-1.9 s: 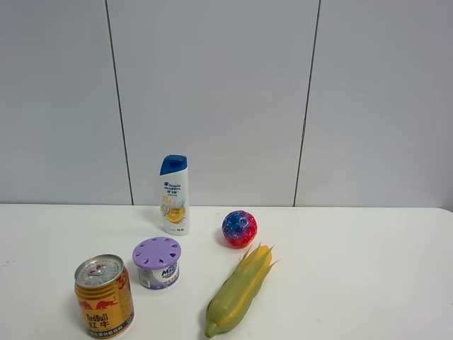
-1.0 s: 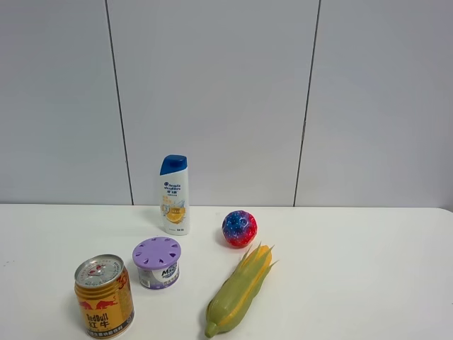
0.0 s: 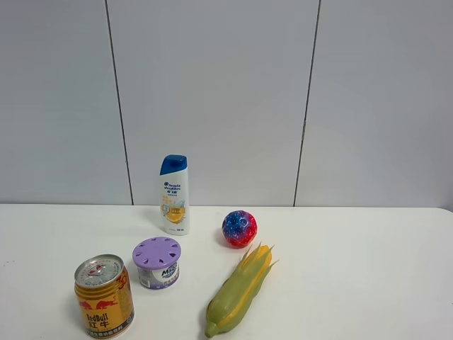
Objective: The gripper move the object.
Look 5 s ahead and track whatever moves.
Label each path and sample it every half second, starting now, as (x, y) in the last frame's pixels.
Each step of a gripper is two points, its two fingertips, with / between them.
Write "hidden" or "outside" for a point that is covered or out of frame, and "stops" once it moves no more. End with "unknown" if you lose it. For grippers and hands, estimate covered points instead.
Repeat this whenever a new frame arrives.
black robot gripper: outside outside (34, 256)/(21, 237) (74, 240)/(66, 220) (91, 259)/(80, 234) (107, 278)/(95, 248) (119, 299)/(105, 265) (120, 303)/(105, 271) (119, 314)/(105, 281) (121, 319)/(106, 286) (120, 328)/(106, 293)

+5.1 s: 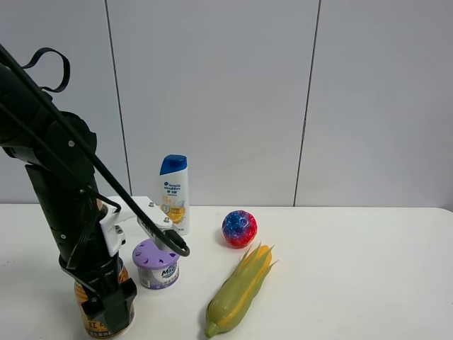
gold Red Bull can: (104, 297) (104, 297) (103, 297) (103, 297) (100, 290) (100, 264) (109, 230) (165, 202) (232, 198) (275, 207) (289, 235)
black robot gripper: (120, 330)/(106, 295) (122, 325)/(107, 292) (117, 321)/(108, 299) (117, 321)/(108, 299) (114, 313)/(104, 291) (114, 287)/(103, 266) (125, 255)/(112, 234) (185, 227)/(165, 208) (254, 221)/(225, 202) (297, 229)/(265, 209) (308, 258)/(276, 237)

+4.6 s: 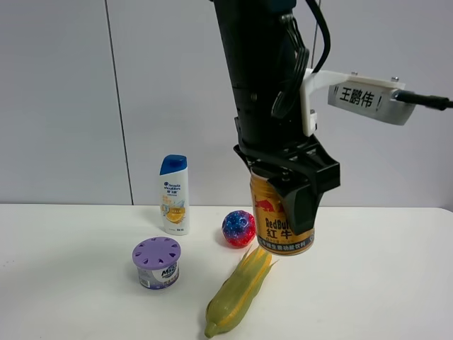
gold Red Bull can: (282, 209) (290, 242) (298, 275) (297, 289) (295, 285) (293, 284) (294, 288) (296, 287) stops
black robot gripper: (304, 231)/(271, 211) (310, 264)/(278, 243) (316, 297)/(285, 276) (314, 312)/(284, 288) (310, 308)/(281, 285) (309, 309)/(280, 285) (310, 314)/(281, 289) (317, 309)/(275, 265) (310, 250)/(266, 205) (231, 193)/(193, 162) (142, 158)/(101, 138)

